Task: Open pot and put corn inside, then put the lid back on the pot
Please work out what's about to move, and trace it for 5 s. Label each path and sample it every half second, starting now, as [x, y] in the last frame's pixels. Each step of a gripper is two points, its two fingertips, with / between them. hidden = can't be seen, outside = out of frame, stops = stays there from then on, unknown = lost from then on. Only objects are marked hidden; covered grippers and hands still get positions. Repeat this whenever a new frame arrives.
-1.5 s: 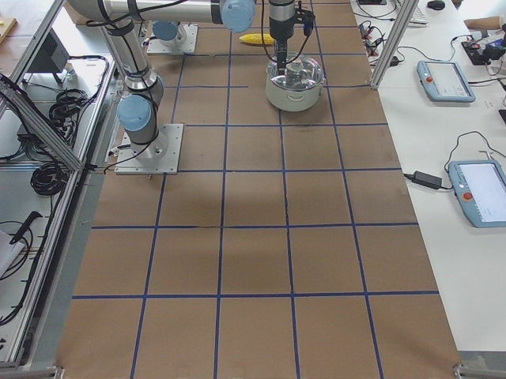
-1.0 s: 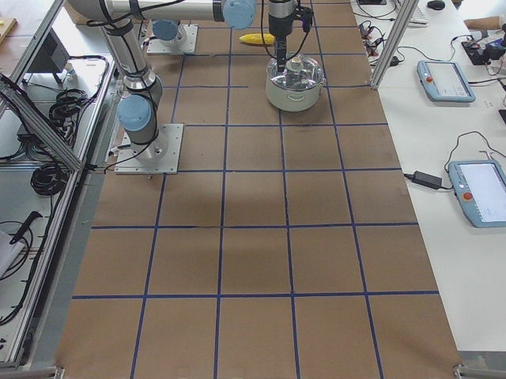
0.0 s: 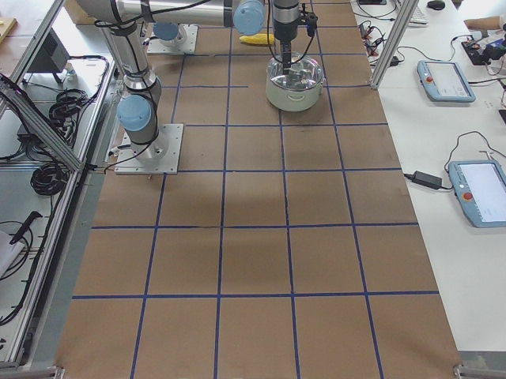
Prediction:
right gripper: [286, 74]/[285, 66] [294, 72]/[292, 64] [302, 69]/[299, 62] [307, 67]/[304, 60] [306, 68]/[303, 60] [305, 69]/[302, 61] [302, 68]/[300, 61] [299, 68]/[298, 62] [299, 65]/[298, 60] [298, 62]/[298, 57] [298, 59]/[297, 55]
left gripper: outside outside outside [259, 28]/[259, 22] [260, 33]/[260, 27] [260, 38]/[260, 32] [261, 40]/[261, 34] [262, 40]/[262, 35] [263, 32]/[262, 28] [263, 24]/[263, 19] [263, 15]/[263, 10]

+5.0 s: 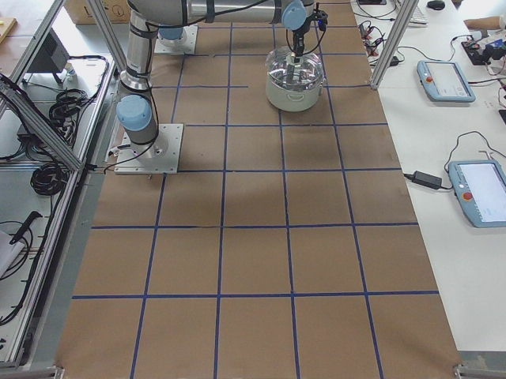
glass pot lid: [294, 65] [290, 59] [285, 54] [282, 51] [281, 55] [283, 57] [288, 59] [293, 62] [299, 67] [298, 69] [297, 71]
yellow corn cob: hidden hidden hidden [296, 37] [295, 67] [297, 80] [299, 82] stops
right gripper: [298, 58]/[297, 54] [293, 53]/[292, 49] [288, 47]/[287, 43] [284, 44]/[284, 40] [283, 48]/[283, 44] [286, 50]/[286, 46] [290, 53]/[290, 49] [296, 56]/[296, 52] [303, 61]/[302, 57] [302, 63]/[302, 60] [302, 66]/[301, 61]
left gripper: [263, 14]/[263, 9] [276, 20]/[275, 15] [289, 25]/[287, 21] [299, 31]/[296, 27] [303, 37]/[299, 31] outside outside outside outside outside outside

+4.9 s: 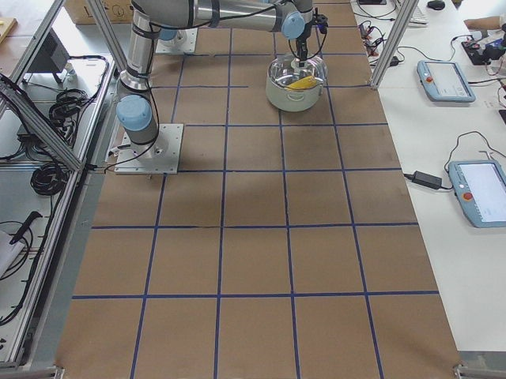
right gripper: [302, 66]/[301, 62] [301, 66]/[300, 61] [300, 66]/[299, 60] [299, 65]/[299, 59] [299, 65]/[298, 58] [298, 64]/[298, 56] [283, 66]/[283, 58] [276, 66]/[276, 58] [274, 64]/[274, 56] [272, 67]/[272, 59] [270, 71]/[271, 63]

